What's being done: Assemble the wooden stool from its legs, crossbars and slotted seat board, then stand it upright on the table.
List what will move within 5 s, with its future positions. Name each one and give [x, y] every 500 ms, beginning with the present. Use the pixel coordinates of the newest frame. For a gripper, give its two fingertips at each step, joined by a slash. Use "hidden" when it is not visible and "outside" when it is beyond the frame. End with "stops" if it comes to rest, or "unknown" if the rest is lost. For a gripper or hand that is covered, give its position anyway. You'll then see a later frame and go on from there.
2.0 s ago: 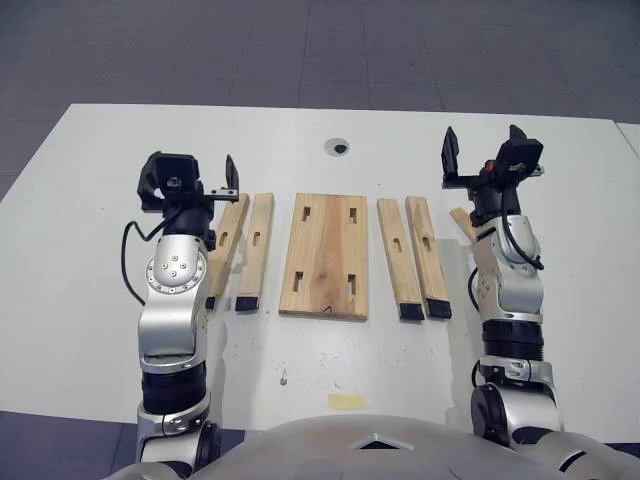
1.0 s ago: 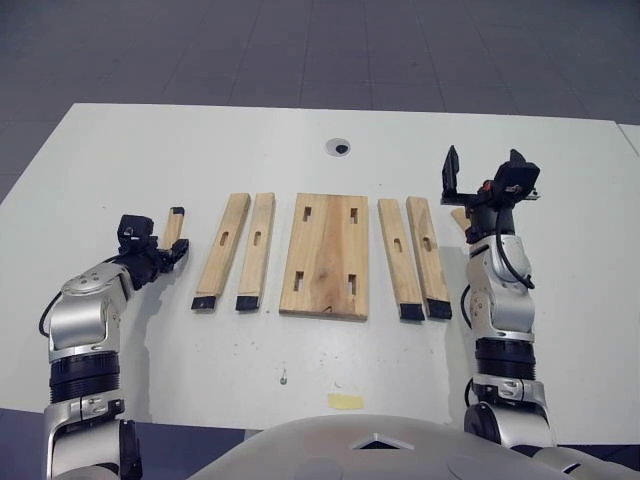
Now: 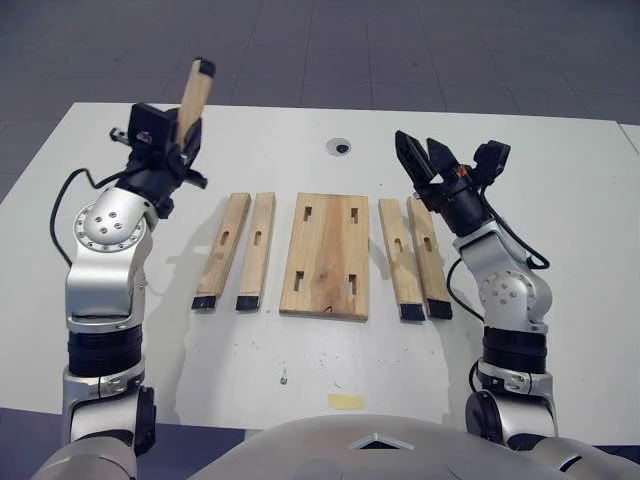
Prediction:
short wooden crossbar: [191, 108] [287, 136] [350, 155] [375, 152] [422, 170] [440, 210] [433, 212] [428, 212] [426, 210] [424, 207] [422, 205]
slotted wooden stool leg: [400, 258] [400, 258] [400, 258] [400, 258] [400, 258] [402, 257] [408, 254] [413, 250] [413, 247] [413, 244] [413, 241]
left gripper: [177, 112]/[200, 119] [273, 136]/[293, 149] [336, 154]/[354, 170] [333, 149]/[353, 167] [279, 133]/[316, 147] [214, 127]/[270, 134] [215, 134]/[274, 141] [216, 139]/[277, 147] stops
right gripper: [397, 131]/[429, 138] [368, 119]/[395, 119] [349, 118]/[378, 117] [381, 115]/[400, 120] [433, 137]/[450, 143] [447, 182]/[463, 186] [436, 184]/[452, 184] [427, 181]/[446, 178] [426, 155]/[459, 151] [426, 129]/[471, 124] [419, 100]/[477, 94]

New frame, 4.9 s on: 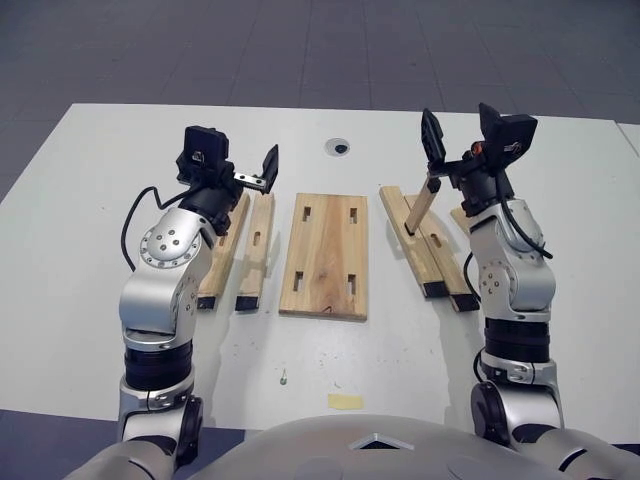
short wooden crossbar: [423, 205] [420, 204] [420, 204] [420, 205] [421, 205] [422, 205] [423, 205] [425, 204] [420, 205] [409, 196] [382, 165]
slotted wooden stool leg: [413, 241] [413, 241] [413, 241] [413, 241] [413, 241] [413, 241] [413, 241] [413, 241] [408, 241] [399, 230] [346, 187]
slotted wooden stool leg: [439, 252] [439, 252] [439, 252] [439, 252] [439, 252] [439, 252] [439, 252] [442, 249] [451, 247] stops
left gripper: [217, 138]/[277, 145] [220, 140]/[282, 146] [220, 142]/[282, 148] [219, 144]/[281, 150] [220, 147]/[282, 153] [220, 152]/[284, 158] [221, 156]/[285, 162] [219, 154]/[281, 161] [228, 154]/[290, 162] [231, 157]/[293, 165] [257, 113]/[296, 106]
right gripper: [425, 108]/[481, 103] [397, 66]/[460, 57] [429, 36]/[487, 34] [461, 6]/[515, 12] [444, 74]/[493, 76] [416, 167]/[460, 161] [388, 259]/[427, 247] [388, 266]/[429, 248] [391, 262]/[423, 250] [396, 254]/[423, 245] [359, 230]/[386, 212]

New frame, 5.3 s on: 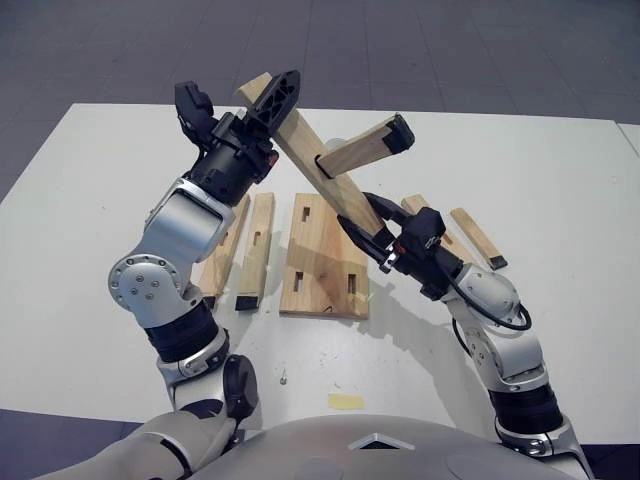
short wooden crossbar: [365, 147] [374, 158] [343, 173] [274, 198] [249, 228] [240, 216] [238, 224] [237, 225] [245, 226] [259, 227] [272, 229]
slotted wooden stool leg: [221, 250] [221, 250] [221, 250] [216, 249] [207, 246] stops
slotted wooden stool leg: [256, 251] [256, 251] [256, 251] [248, 248] [233, 243] stops
slotted wooden seat board: [326, 256] [326, 256] [326, 256] [313, 255] [293, 251] [293, 245] [293, 245] [293, 245] [294, 243] [296, 241] [299, 238]
slotted wooden stool leg: [315, 161] [314, 157] [273, 153] [209, 178] [192, 208] [185, 197] [182, 200] [183, 197] [191, 199] [205, 203] [218, 208]
left gripper: [273, 87]/[298, 71] [281, 88]/[298, 71] [242, 100]/[259, 80] [174, 132]/[187, 115] [165, 163]/[179, 157] [159, 147]/[173, 147] [160, 152]/[174, 154] [164, 147]/[178, 150] [174, 149]/[188, 152] [190, 155]/[204, 158] [205, 162]/[220, 164]
right gripper: [337, 215]/[364, 192] [337, 215]/[364, 192] [354, 246]/[380, 216] [357, 287]/[385, 248] [335, 279]/[362, 236] [343, 280]/[371, 238] [344, 273]/[374, 232] [342, 275]/[372, 235] stops

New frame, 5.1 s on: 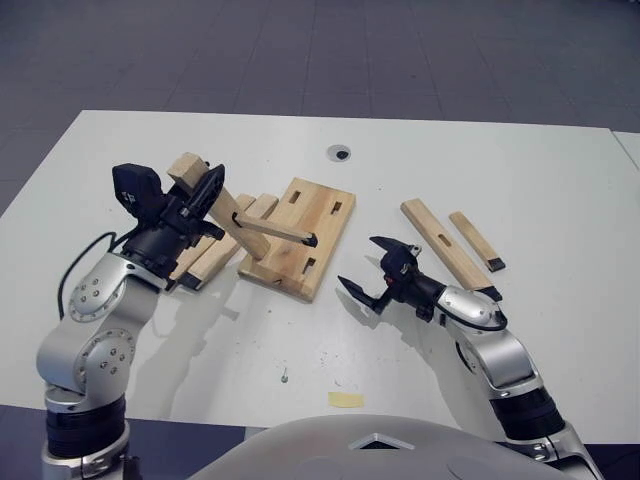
short wooden crossbar: [275, 229] [305, 224] [335, 219] [348, 218] stops
slotted wooden stool leg: [205, 242] [202, 242] [199, 241] [200, 241] [202, 242] [204, 244] [204, 244] [199, 243] [200, 237] [205, 163] [265, 60]
slotted wooden seat board: [299, 238] [318, 232] [337, 226] [346, 225] stops
slotted wooden stool leg: [221, 209] [249, 206] [278, 202] [290, 201] stops
left gripper: [208, 163]/[223, 165] [147, 105]/[187, 110] [86, 47]/[151, 56] [102, 124]/[166, 139] [131, 226]/[184, 247] [122, 195]/[172, 212] [178, 225]/[219, 245] [172, 238]/[208, 258] [176, 242]/[203, 257] [180, 182]/[204, 196] [227, 84]/[252, 109]
right gripper: [338, 276]/[369, 238] [340, 271]/[373, 233] [342, 266]/[376, 229] [345, 263]/[379, 226] [348, 262]/[381, 226] [347, 261]/[381, 226] [344, 262]/[380, 226] [340, 266]/[374, 229] [359, 250]/[398, 218] [411, 158]/[444, 144] [447, 20]/[457, 44]

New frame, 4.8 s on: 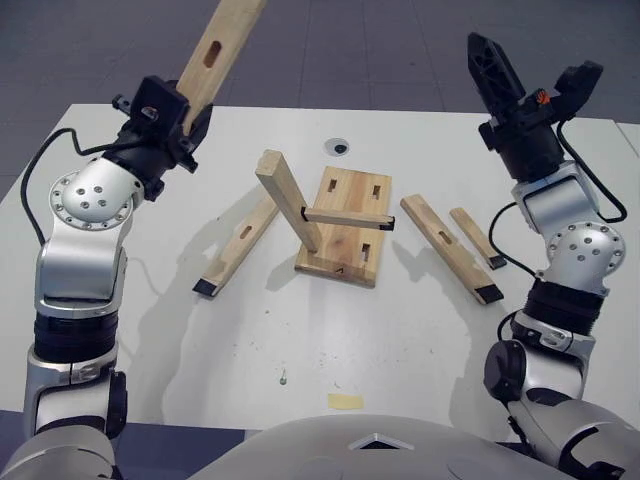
short wooden crossbar: [349, 218] [356, 220] [363, 221] [369, 223] [373, 224] [373, 224] [380, 219] [394, 203] [395, 188] [392, 187] [391, 184]
slotted wooden stool leg: [212, 58] [345, 62] [355, 68] [365, 73] [399, 82] [470, 94] [495, 119] [458, 153] [446, 157] [441, 155] [438, 150]
slotted wooden seat board: [347, 225] [348, 226] [351, 226] [353, 227] [354, 227] [354, 227] [355, 226] [354, 219] [349, 211] stops
slotted wooden stool leg: [290, 201] [295, 205] [302, 209] [309, 213] [313, 216] [313, 216] [323, 216] [344, 213] [353, 205] stops
left gripper: [183, 88]/[211, 104] [292, 78]/[313, 116] [301, 85]/[323, 122] [309, 92]/[331, 127] [315, 111]/[336, 149] [318, 148]/[335, 194] [330, 173]/[345, 217] [352, 174]/[369, 203] [360, 162]/[381, 187] stops
right gripper: [471, 34]/[493, 43] [411, 0]/[403, 45] [412, 4]/[408, 46] [415, 8]/[414, 48] [447, 20]/[447, 55] [522, 43]/[519, 71] [540, 76]/[540, 96] [481, 113]/[495, 124] [454, 121]/[481, 125] [442, 122]/[472, 125] [441, 115]/[471, 119]

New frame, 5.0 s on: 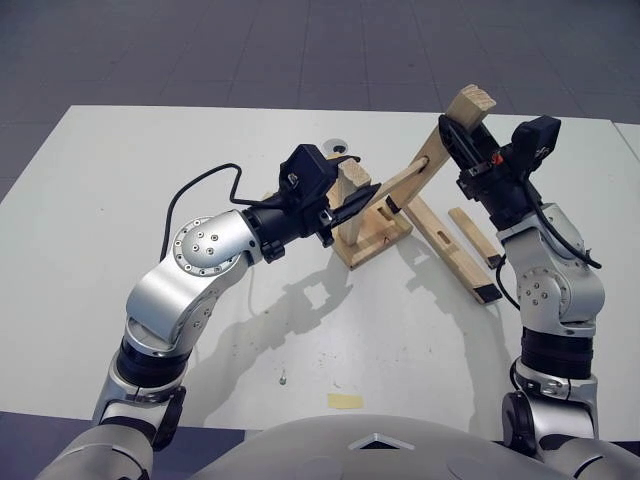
short wooden crossbar: [391, 184] [390, 184] [378, 178] [368, 176] [361, 177] [359, 179] [361, 180] [365, 180] [369, 181] [373, 183] [371, 189]
slotted wooden stool leg: [438, 150] [435, 152] [420, 147] [409, 145] [403, 144] [402, 145] [405, 145] [409, 144] [413, 144] [418, 148] [416, 157]
slotted wooden seat board: [346, 210] [345, 210] [334, 206] [327, 204] [323, 205] [324, 206] [326, 207] [328, 209] stops
slotted wooden stool leg: [352, 203] [351, 203] [339, 197] [329, 194] [322, 195] [318, 196] [320, 198] [323, 200] stops
left gripper: [360, 159]/[381, 184] [359, 159]/[380, 184] [331, 180]/[359, 205] [316, 183]/[357, 213] [309, 175]/[362, 212] [303, 171]/[355, 210] [304, 171]/[352, 211] [307, 173]/[351, 212] stops
right gripper: [441, 115]/[471, 119] [440, 115]/[471, 119] [421, 114]/[449, 112] [409, 114]/[436, 109] [402, 114]/[430, 108] [400, 115]/[428, 110] [403, 115]/[431, 109] [407, 114]/[436, 107] [411, 114]/[440, 105] [416, 120]/[445, 110] [415, 132]/[443, 123]

